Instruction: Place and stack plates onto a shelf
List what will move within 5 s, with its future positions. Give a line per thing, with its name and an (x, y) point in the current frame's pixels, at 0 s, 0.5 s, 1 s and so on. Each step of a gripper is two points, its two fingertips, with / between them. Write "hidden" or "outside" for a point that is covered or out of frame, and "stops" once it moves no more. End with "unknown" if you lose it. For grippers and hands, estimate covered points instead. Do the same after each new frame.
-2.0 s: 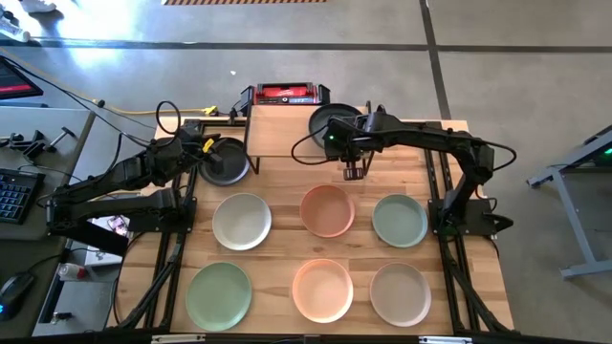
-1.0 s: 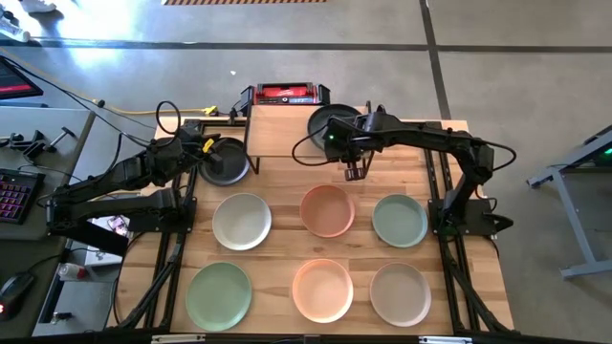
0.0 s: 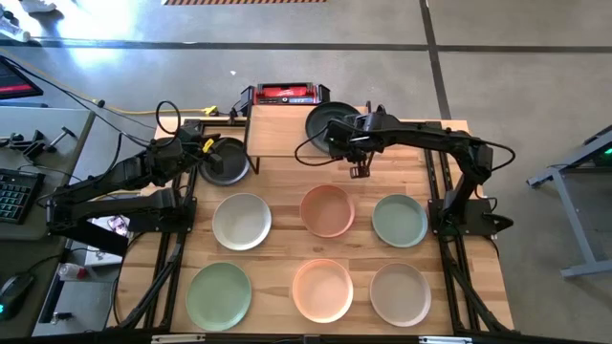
robot's left gripper: (221, 134)/(227, 139) (231, 152)/(235, 156) (232, 182)/(236, 185) (221, 192)/(227, 195) (221, 195)/(227, 197) (221, 197)/(226, 201) (220, 199)/(225, 204) (222, 202)/(227, 207) (222, 203)/(227, 207) (225, 205)/(225, 206) (227, 208)/(227, 208)
robot's right gripper: (351, 152)/(351, 148) (352, 158)/(353, 154) (347, 177)/(348, 174) (342, 187)/(344, 183) (340, 199)/(342, 196) stops

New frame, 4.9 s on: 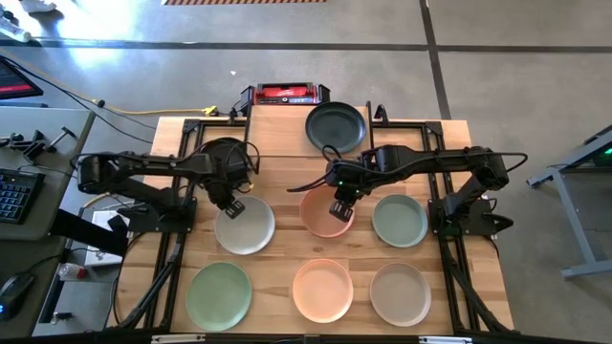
white plate: (245, 226) (251, 222) (258, 214) (267, 192) (275, 176) (282, 169) (288, 164) (291, 165) (295, 169) (304, 161) (320, 134)
robot's left gripper: (226, 207)/(226, 207) (229, 208)/(229, 208) (238, 194)/(238, 194) (242, 173)/(242, 173) (250, 154)/(250, 154) (261, 147)/(261, 147) (263, 146)/(263, 146) (264, 147)/(265, 148) (269, 149)/(273, 153) (267, 143)/(271, 149) (264, 141)/(269, 146)
robot's right gripper: (337, 198)/(339, 194) (335, 196)/(337, 191) (314, 192)/(318, 182) (297, 168)/(301, 156) (302, 162)/(308, 152) (308, 158)/(314, 149) (310, 154)/(313, 151) (315, 150)/(315, 150) (315, 151)/(315, 151) (324, 146)/(324, 146) (341, 115)/(341, 115)

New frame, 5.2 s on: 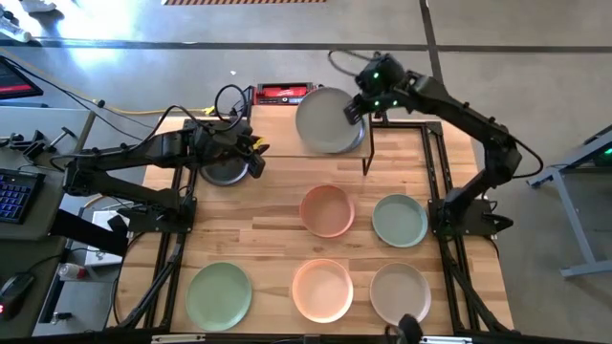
white plate: (329, 120) (336, 110) (338, 116) (336, 124) (336, 126) (335, 129) stops
robot's left gripper: (263, 139)/(268, 144) (261, 135)/(267, 141) (259, 132)/(265, 138) (259, 131)/(265, 137) (258, 131)/(264, 136) (258, 131)/(264, 136) (258, 131)/(264, 136) (253, 136)/(259, 141) (248, 158)/(253, 163) (244, 177)/(249, 182) (239, 211)/(241, 218)
robot's right gripper: (349, 104)/(349, 104) (361, 92)/(361, 92) (356, 105)/(356, 105) (353, 113)/(353, 113) (354, 112)/(354, 112) (353, 115)/(353, 115) (352, 115)/(355, 114) (355, 114)/(358, 112) (354, 154)/(356, 151) (352, 194)/(354, 189) (347, 204)/(350, 200)

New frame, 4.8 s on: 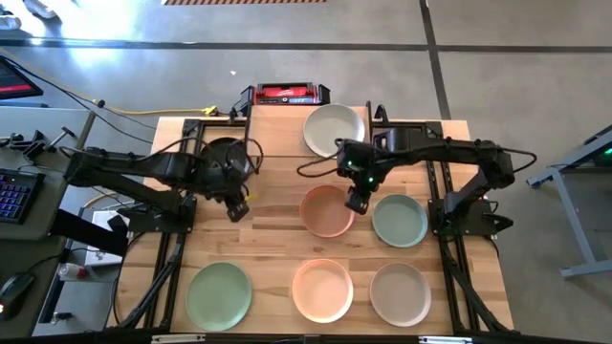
light green plate: (219, 296) (219, 296) (219, 296) (219, 296) (220, 296) (227, 290) (241, 273) (255, 256) (271, 226) (283, 190) (285, 166)
robot's left gripper: (243, 195)/(246, 201) (232, 227)/(233, 235) (229, 254)/(229, 262) (228, 259)/(227, 267) (227, 262)/(226, 269) (228, 267)/(228, 269) (232, 263)/(232, 263) (245, 236)/(245, 236) (259, 195)/(259, 195) (262, 164)/(262, 164) (258, 144)/(258, 144)
robot's right gripper: (351, 201)/(353, 196) (347, 210)/(351, 205) (344, 216)/(348, 211) (343, 216)/(347, 211) (343, 215)/(347, 211) (341, 214)/(345, 210) (340, 213)/(344, 208) (339, 205)/(343, 200) (338, 189)/(341, 184) (341, 164)/(344, 159) (337, 148)/(340, 143)

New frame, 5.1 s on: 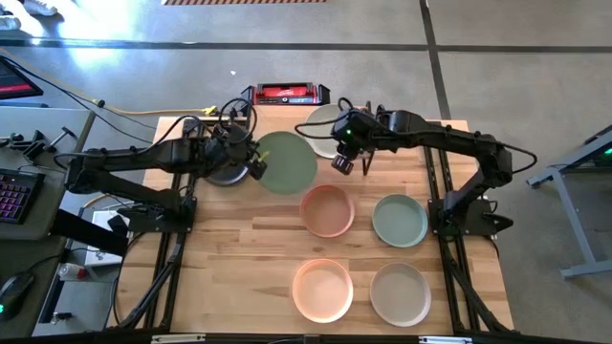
light green plate: (285, 162) (284, 143) (288, 138) (292, 132) (295, 129) (299, 136) (309, 124) (323, 117) (338, 114) (338, 117) (336, 122)
robot's left gripper: (258, 142)/(258, 142) (254, 128)/(254, 128) (261, 119)/(261, 119) (262, 118)/(262, 118) (264, 115)/(265, 115) (272, 120)/(275, 122) (272, 119)/(277, 123) (267, 111)/(272, 116) stops
robot's right gripper: (337, 146)/(340, 140) (321, 132)/(323, 125) (317, 126)/(319, 120) (317, 119)/(320, 113) (318, 113)/(319, 112) (320, 115)/(320, 115) (331, 105)/(331, 105) (354, 82)/(354, 82) (365, 99)/(365, 99) (360, 110)/(360, 110) (356, 114)/(356, 114)

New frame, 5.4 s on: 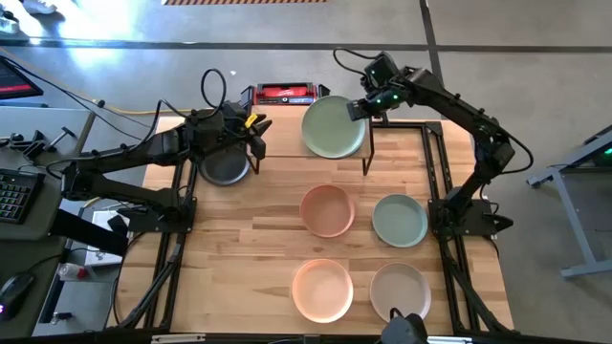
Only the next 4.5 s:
robot's left gripper: (266, 115)/(271, 120) (266, 115)/(271, 120) (266, 115)/(271, 120) (266, 115)/(271, 120) (264, 121)/(268, 125) (238, 151)/(243, 155) (221, 175)/(225, 180) (219, 185)/(222, 190) (222, 188)/(226, 192) (226, 191)/(231, 194)
robot's right gripper: (356, 115)/(356, 115) (358, 114)/(358, 114) (357, 113)/(357, 113) (354, 113)/(360, 111) (350, 117)/(355, 115) (344, 129)/(349, 126) stops

